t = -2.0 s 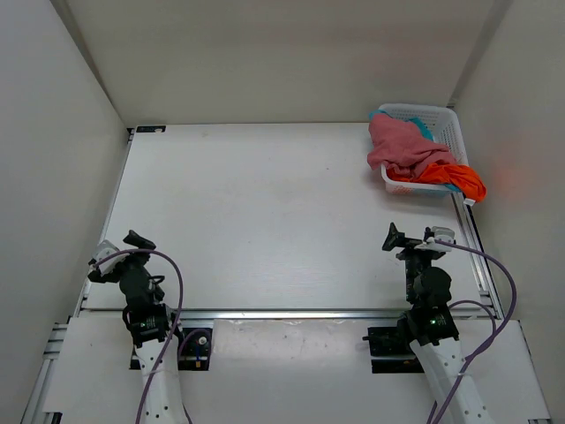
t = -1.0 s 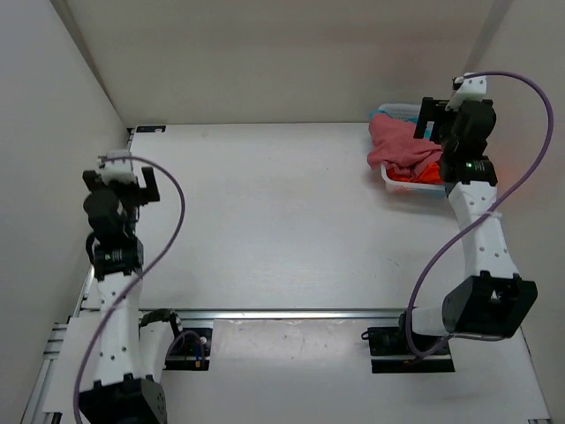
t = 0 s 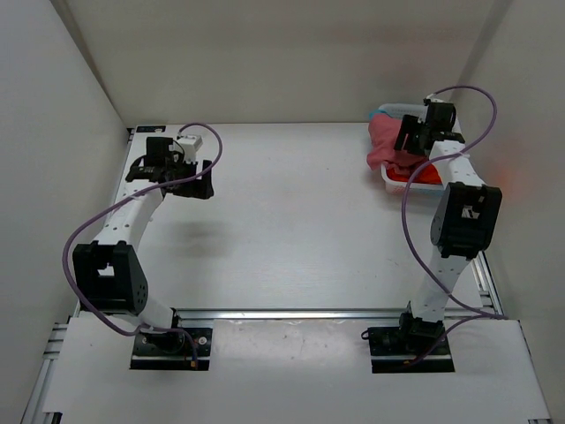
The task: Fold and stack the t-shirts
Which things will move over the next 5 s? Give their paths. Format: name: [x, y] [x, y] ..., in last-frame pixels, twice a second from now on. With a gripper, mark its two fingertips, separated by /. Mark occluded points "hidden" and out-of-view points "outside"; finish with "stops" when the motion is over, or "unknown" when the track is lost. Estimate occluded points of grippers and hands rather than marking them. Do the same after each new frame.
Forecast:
dusty pink t-shirt: [404, 146] [404, 146] [380, 99] [294, 152] [301, 200] [302, 203] [302, 203] [302, 203] [297, 202] [277, 218] [274, 221]
robot's left gripper: [189, 188]/[213, 192] [185, 188]/[209, 191] [182, 174]/[207, 177] [156, 151]/[182, 152] [196, 181]/[219, 193] [275, 206]/[286, 226] [284, 220]/[291, 233] [290, 228]/[293, 232] [264, 201]/[264, 201] [211, 212]/[211, 212] [209, 218]/[209, 218]
robot's right gripper: [397, 146]/[417, 151] [408, 149]/[408, 149] [388, 50]/[388, 50] [331, 35]/[331, 35] [336, 124]/[357, 120] [347, 175]/[363, 174] [359, 191]/[373, 191] [359, 198]/[371, 199] [345, 212]/[354, 212] [329, 218]/[333, 217] [317, 224]/[319, 224]

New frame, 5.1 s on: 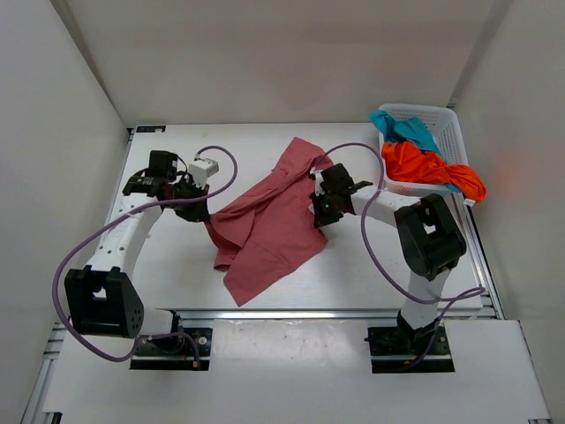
dusty pink t-shirt: [274, 221] [278, 243] [275, 233] [273, 223] [272, 221] [272, 219] [274, 214] [277, 212] [277, 214] [269, 181] [262, 138]
robot's left gripper: [209, 218]/[209, 218] [186, 196]/[186, 196] [169, 139]/[179, 141] [220, 227]/[226, 236] [220, 274]/[223, 287] [211, 276]/[211, 276] [193, 190]/[193, 190] [194, 240]/[194, 240] [192, 252]/[192, 252] [188, 245]/[188, 245] [124, 77]/[124, 77]
robot's right gripper: [316, 225]/[316, 225] [346, 247]/[346, 247] [346, 187]/[350, 186] [340, 222]/[363, 216] [348, 278]/[369, 277] [353, 283]/[354, 283] [349, 197]/[349, 197] [357, 263]/[357, 263] [346, 278]/[366, 280] [356, 269]/[356, 269] [376, 68]/[376, 68]

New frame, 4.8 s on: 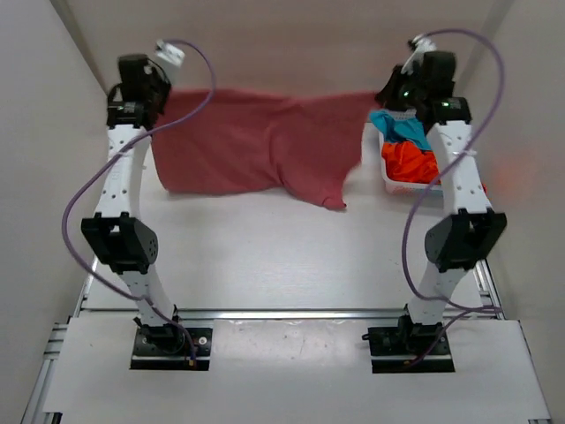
dusty pink t-shirt: [260, 143] [265, 133] [258, 220] [255, 190] [252, 161] [262, 149] [255, 195] [249, 208] [248, 204] stops
robot's left gripper: [154, 95]/[154, 95] [150, 142]/[150, 142] [158, 256]/[158, 256] [145, 267]/[145, 267] [149, 120]/[149, 120] [150, 138]/[150, 138] [160, 238]/[160, 238] [151, 246]/[151, 246] [149, 246]/[149, 246] [149, 242]/[149, 242] [126, 225]/[142, 230]
robot's right gripper: [375, 98]/[375, 98] [365, 155]/[365, 155] [357, 259]/[357, 259] [347, 246]/[347, 246] [370, 81]/[370, 81] [372, 142]/[372, 142] [353, 234]/[353, 234] [338, 222]/[338, 222] [333, 208]/[333, 208] [329, 195]/[329, 195] [331, 192]/[341, 189]

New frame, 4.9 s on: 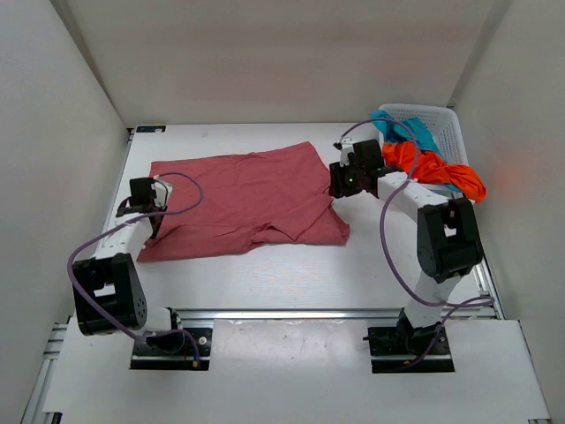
dusty pink t-shirt: [245, 201] [245, 201] [245, 201] [249, 207] [253, 216] [255, 223] stops
robot's left gripper: [131, 228]/[145, 232] [128, 238]/[146, 243] [131, 252]/[148, 255] [149, 251]/[149, 251] [150, 263]/[150, 263] [145, 244]/[145, 244] [139, 251]/[152, 255] [153, 239]/[161, 244] [162, 235]/[162, 235] [153, 230]/[153, 230] [131, 247]/[145, 252]
robot's right gripper: [330, 193]/[339, 190] [335, 226]/[358, 221] [334, 239]/[346, 239] [344, 243]/[344, 243] [356, 278]/[356, 278] [357, 281]/[357, 281] stops

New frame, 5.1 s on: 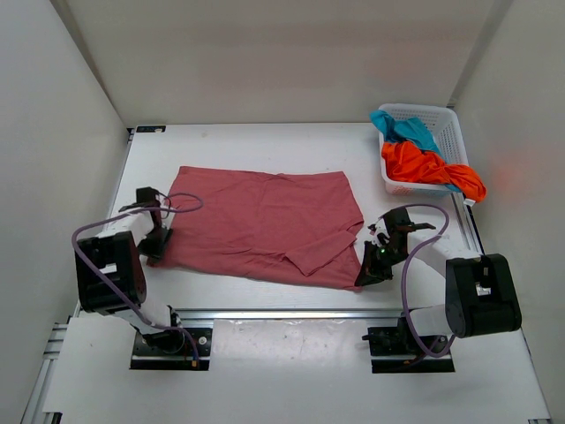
dusty pink t-shirt: [257, 227] [259, 228] [259, 242] stops
robot's left gripper: [138, 257]/[152, 262] [149, 261]/[149, 261] [139, 282]/[140, 283] [107, 245]/[131, 262] [272, 217]/[274, 239] [315, 260]/[309, 280] [320, 274]/[314, 290] [317, 278]/[310, 293] [314, 284]/[313, 285] [312, 277]/[310, 283] [320, 276]/[320, 277]
robot's right gripper: [357, 284]/[357, 284] [358, 284]/[358, 284] [364, 294]/[365, 295] [371, 288]/[382, 292] [361, 277]/[361, 277] [356, 284]/[356, 284] [354, 285]/[354, 285] stops

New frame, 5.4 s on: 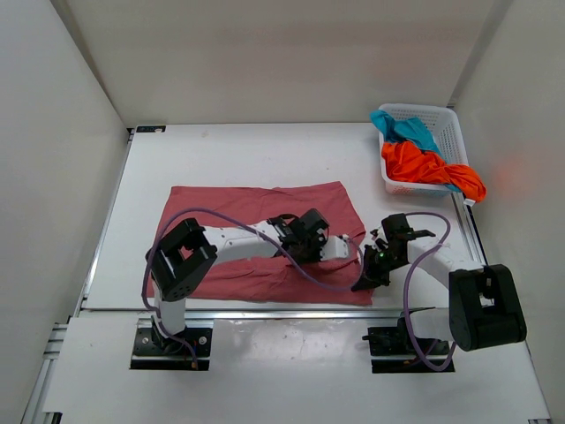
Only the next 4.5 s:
robot's left gripper: [307, 259]/[307, 259] [290, 247]/[290, 248] [276, 238]/[281, 245] [267, 231]/[272, 236] [265, 230]/[271, 236] [264, 230]/[271, 237] [271, 234]/[280, 246] [272, 234]/[281, 246] [273, 238]/[279, 245] [276, 241]/[276, 241]
robot's right gripper: [353, 288]/[353, 288] [353, 290]/[353, 290] [352, 276]/[352, 276] [335, 268]/[335, 268] [335, 271]/[335, 271] [332, 255]/[332, 255] [329, 249]/[336, 248] [329, 263]/[338, 259] [332, 263]/[336, 261] [330, 257]/[330, 257]

